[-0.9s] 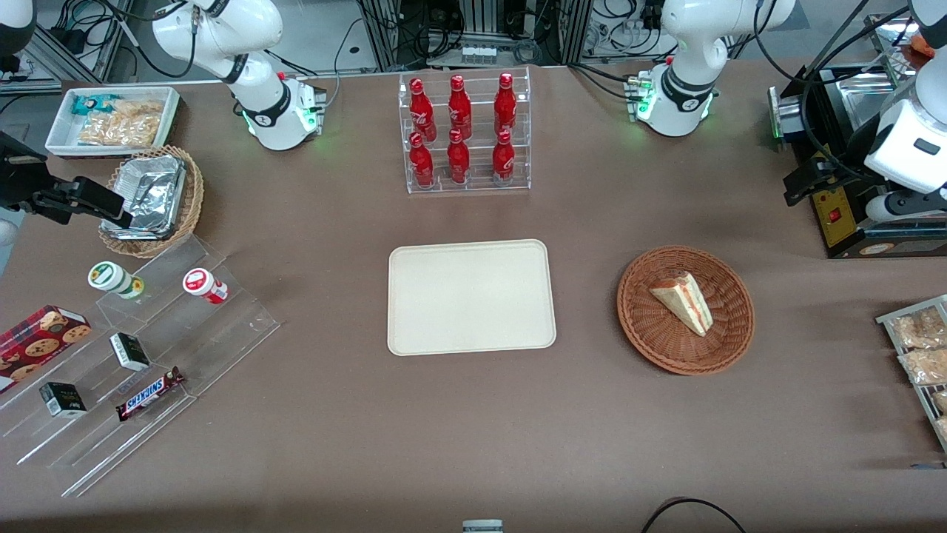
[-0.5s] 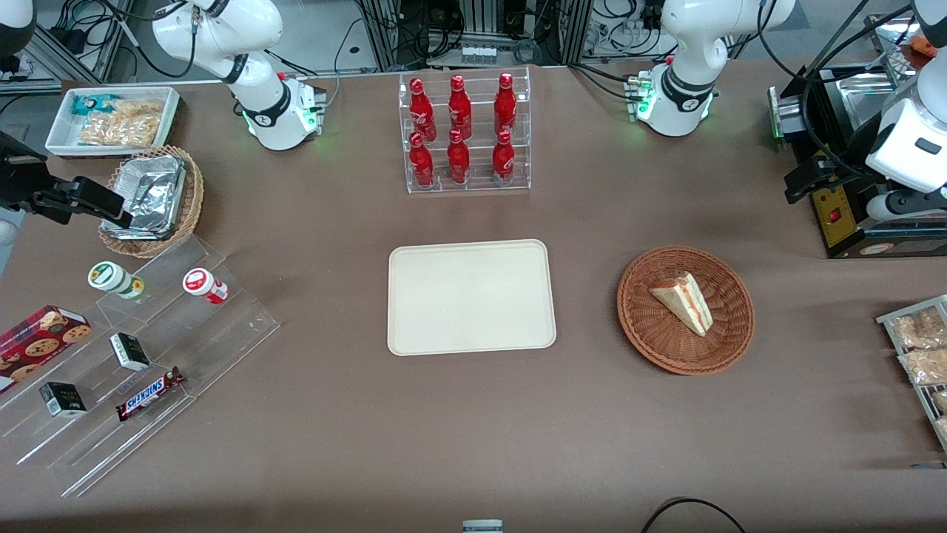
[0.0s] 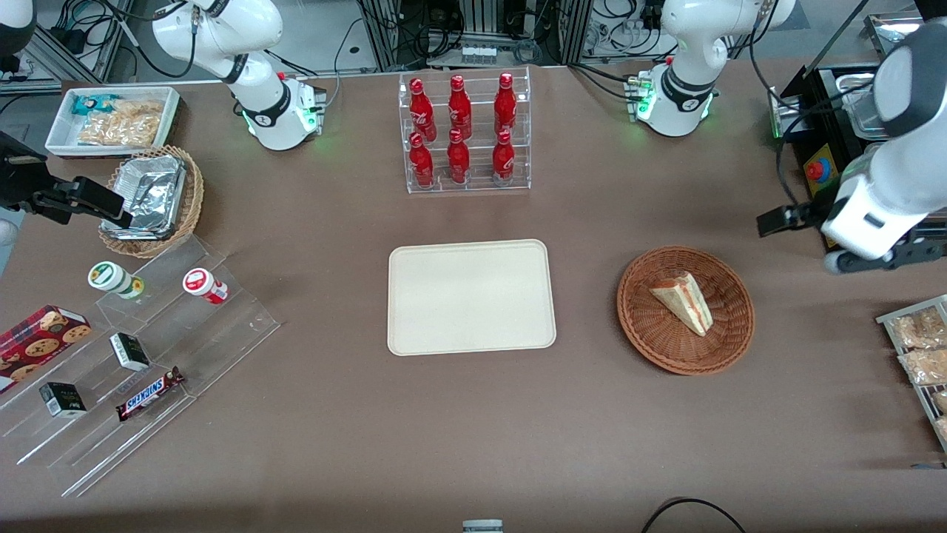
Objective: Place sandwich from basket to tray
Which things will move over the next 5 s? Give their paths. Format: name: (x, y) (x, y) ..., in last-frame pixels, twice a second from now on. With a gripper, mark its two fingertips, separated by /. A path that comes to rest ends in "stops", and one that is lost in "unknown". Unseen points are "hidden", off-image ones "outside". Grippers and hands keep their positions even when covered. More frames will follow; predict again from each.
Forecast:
wrapped triangular sandwich: (684, 302) (684, 302) (684, 302) (684, 302) (684, 302) (684, 302) (667, 300) (620, 294) (572, 288) (519, 296) (476, 302)
gripper: (762, 232)/(817, 223) (727, 274)/(771, 257) (690, 294)/(720, 268) (680, 290)/(708, 264) (670, 297)/(698, 271) (666, 300)/(691, 276) (673, 296)/(681, 289) (670, 273)/(677, 268) (569, 257)/(576, 254) (495, 270)/(502, 269) (471, 278)/(477, 278)

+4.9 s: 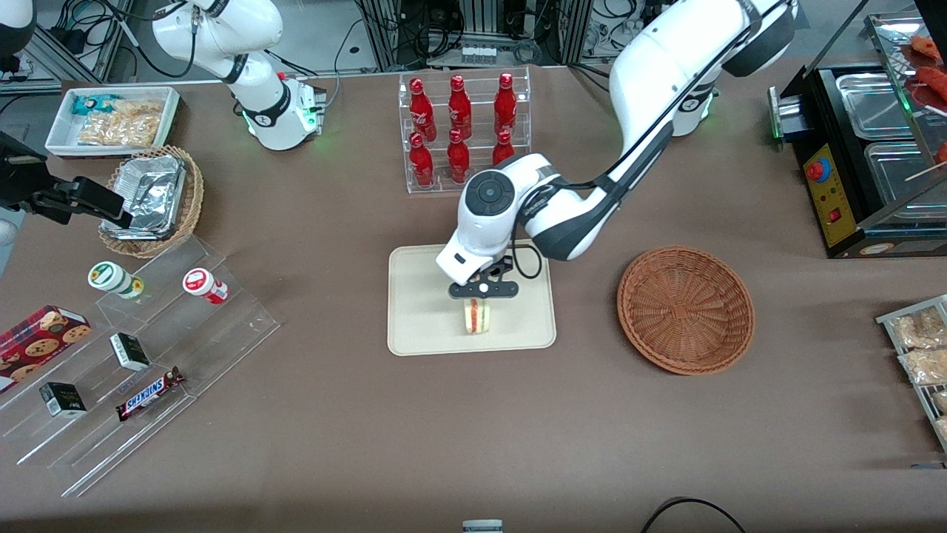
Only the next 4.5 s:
gripper: (473, 279)/(480, 279) (470, 278)/(476, 278) (467, 281)/(480, 280) (463, 293)/(502, 288) (529, 303)/(573, 286) (625, 284)/(671, 259) (698, 248)/(750, 223) (750, 219)/(805, 200) (779, 191)/(838, 178) (791, 206)/(849, 193)

